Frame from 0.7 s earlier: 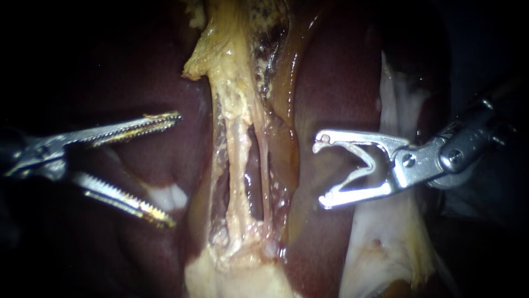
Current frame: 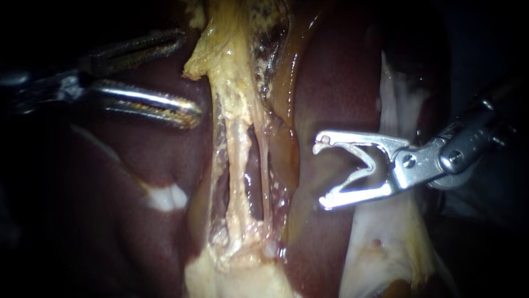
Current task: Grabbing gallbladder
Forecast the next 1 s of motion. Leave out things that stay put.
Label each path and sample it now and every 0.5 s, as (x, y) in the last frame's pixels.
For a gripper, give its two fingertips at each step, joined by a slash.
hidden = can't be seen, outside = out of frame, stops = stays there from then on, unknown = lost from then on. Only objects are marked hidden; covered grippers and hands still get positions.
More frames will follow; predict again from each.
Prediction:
left gripper: (185, 36)/(199, 119) (215, 43)/(222, 89) (237, 54)/(237, 60)

